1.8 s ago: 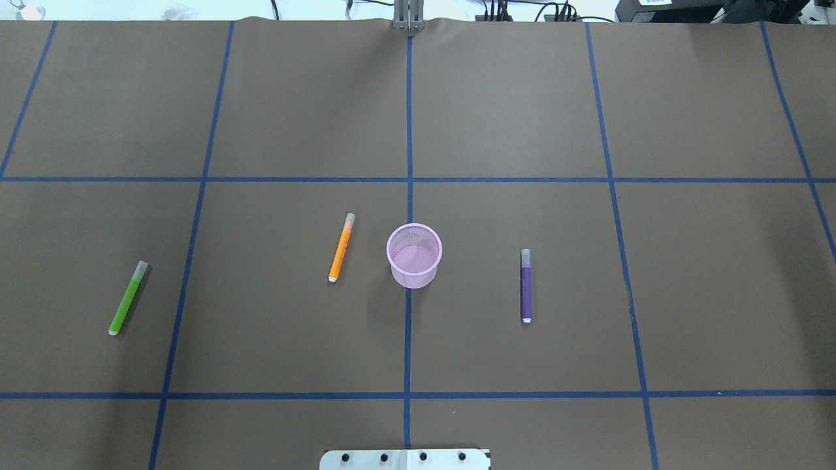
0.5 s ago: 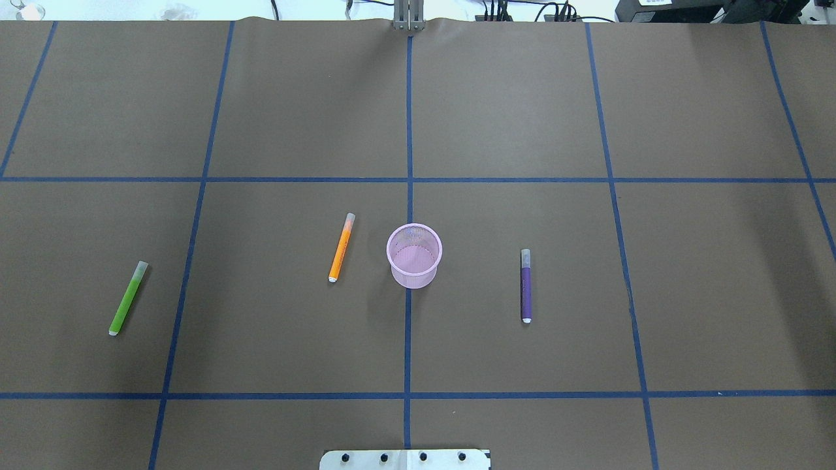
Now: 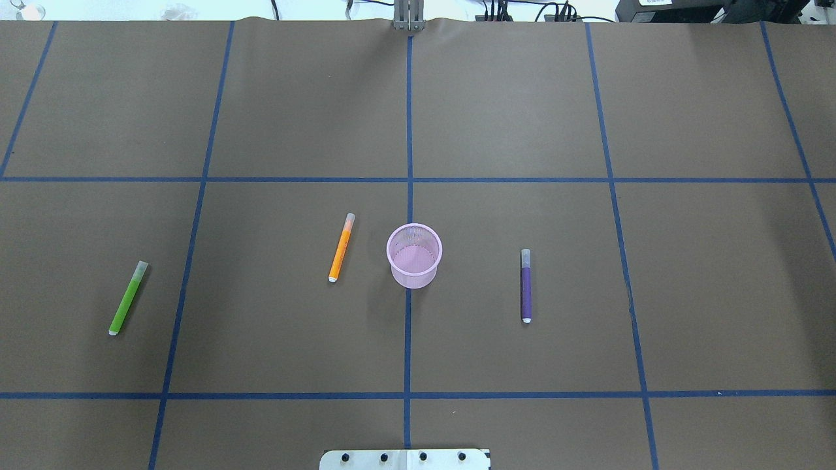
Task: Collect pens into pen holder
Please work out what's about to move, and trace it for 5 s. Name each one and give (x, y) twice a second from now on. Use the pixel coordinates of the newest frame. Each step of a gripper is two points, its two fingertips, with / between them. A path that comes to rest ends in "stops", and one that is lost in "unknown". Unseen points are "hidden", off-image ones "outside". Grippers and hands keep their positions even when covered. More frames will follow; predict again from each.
yellow pen: hidden hidden hidden hidden hidden hidden hidden hidden (747, 175) (628, 165) (518, 178)
robot's right gripper: outside outside outside outside outside outside outside (835, 233)/outside (738, 163)/(745, 160) (620, 150)/(627, 148) (499, 174)/(507, 172)

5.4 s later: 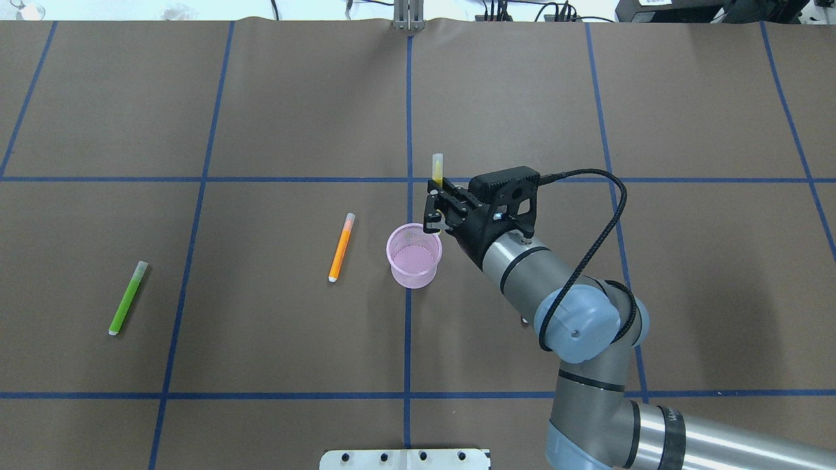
yellow pen: (438, 193) (427, 213) (417, 233) (410, 247) stops
robot's left gripper: outside outside outside outside (28, 179)/(69, 194) (101, 241)/(146, 251) (115, 263)/(156, 273) (129, 272)/(150, 277) (133, 278)/(151, 283) (135, 282)/(143, 284) (135, 282)/(143, 284)
robot's right gripper: (432, 184)/(442, 182) (414, 215)/(424, 213) (400, 229)/(424, 223) (395, 206)/(447, 196) (460, 159)/(511, 156) (563, 123)/(616, 123) (635, 100)/(688, 96) (641, 98)/(694, 94) stops

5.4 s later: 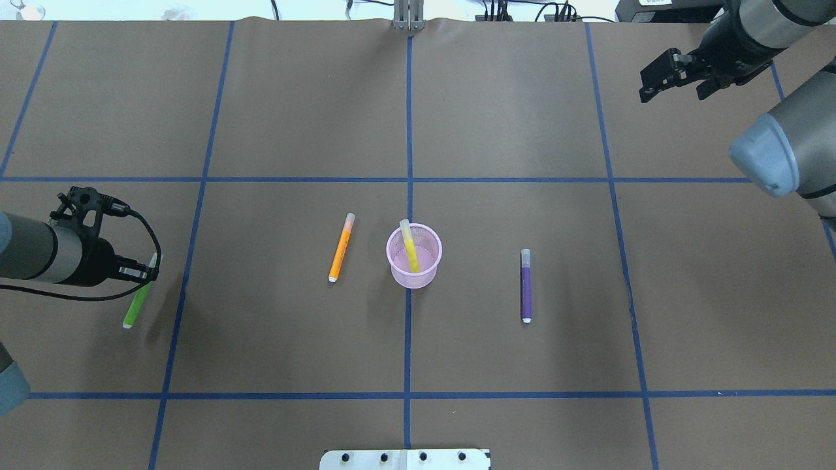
green pen: (141, 291) (245, 225) (346, 202) (408, 212) (421, 228) (420, 235) (417, 244) stops
robot's left gripper: (152, 273)/(159, 275) (251, 202)/(258, 205) (360, 177)/(367, 181) (413, 193)/(419, 199) (425, 214)/(431, 220) (429, 211)/(436, 217) (417, 202)/(444, 226) (398, 197)/(435, 229) (306, 178)/(350, 207) (219, 157)/(269, 177) (214, 153)/(265, 173)
robot's right gripper: (644, 98)/(697, 95) (649, 105)/(702, 101) (651, 106)/(704, 101) (651, 104)/(704, 100) (650, 104)/(703, 100) (650, 104)/(703, 100) (649, 104)/(702, 99) (640, 110)/(694, 108) (601, 136)/(655, 140) (553, 198)/(606, 206) (529, 258)/(580, 263)

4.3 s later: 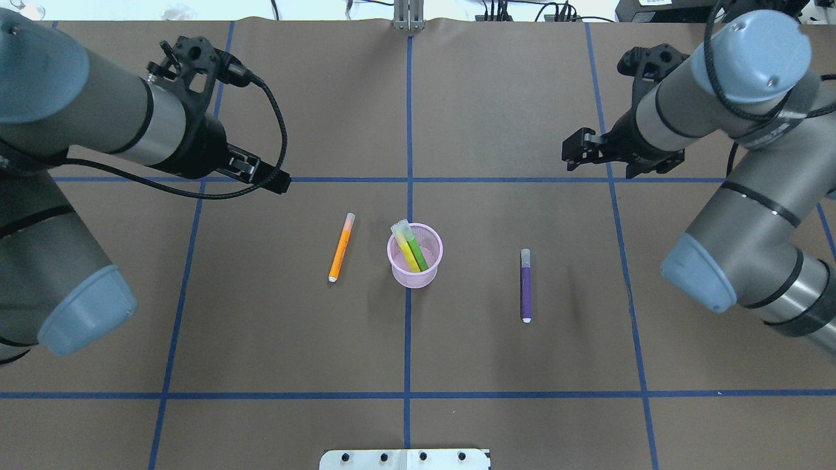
purple pen: (525, 286) (525, 286) (525, 286) (525, 286) (525, 286) (527, 286) (525, 272) (520, 250) (488, 218) (454, 200) (436, 210)
robot's left gripper: (233, 161)/(283, 183) (214, 154)/(265, 173) (214, 151)/(265, 172) (215, 152)/(267, 174) (215, 154)/(266, 175) (214, 154)/(265, 175) (214, 154)/(265, 175) (215, 155)/(266, 176) (218, 156)/(269, 176) stops
robot's right gripper: (567, 173)/(621, 180) (535, 242)/(587, 247) (522, 278)/(570, 280) (521, 288)/(558, 288) (521, 287)/(545, 288) (521, 288)/(543, 288) (524, 287)/(533, 287) (517, 263)/(526, 263) (493, 200)/(503, 200) (448, 206)/(458, 205) (431, 217)/(441, 216)

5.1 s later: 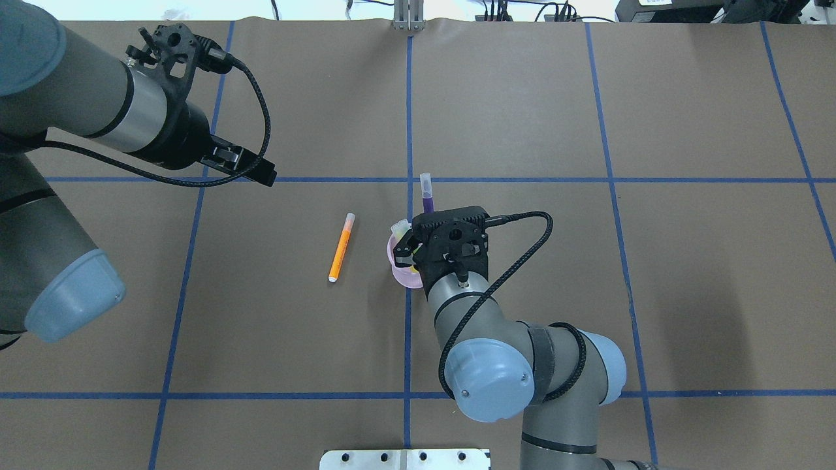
purple pen: (430, 211) (420, 217) (425, 242) hidden (428, 247) stops
robot's left gripper: (222, 160)/(273, 179) (223, 160)/(274, 179) (224, 160)/(274, 179) (232, 173)/(281, 193) (253, 204)/(300, 223) (303, 220)/(351, 235) (318, 221)/(364, 233) (330, 221)/(366, 231) (340, 222)/(365, 229) (343, 223)/(358, 227) (342, 226)/(356, 230)
robot's right gripper: (425, 218)/(435, 217) (413, 218)/(423, 216) (406, 222)/(428, 218) (385, 212)/(440, 201) (442, 156)/(496, 151) (549, 118)/(603, 117) (611, 109)/(664, 106) (618, 112)/(671, 108) stops

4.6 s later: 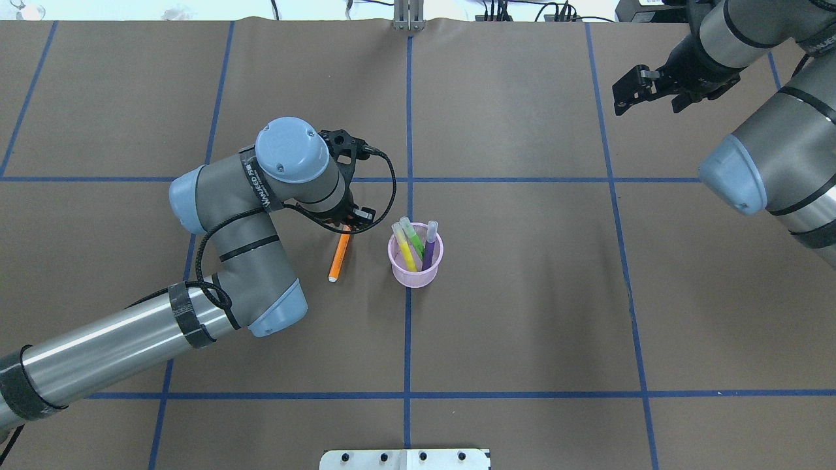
orange pen: (341, 248) (341, 248) (341, 248) (341, 248) (341, 248) (342, 246) (369, 221) (413, 180) (423, 201) (432, 222) (440, 243)
robot's left gripper: (342, 224)/(357, 228) (342, 226)/(356, 230) (343, 227)/(357, 232) (343, 229)/(357, 233) (344, 231)/(358, 235) (347, 232)/(355, 234) (364, 190)/(372, 194) (421, 158)/(428, 162) (435, 180)/(441, 185) (446, 215)/(452, 221) (452, 220)/(458, 226)

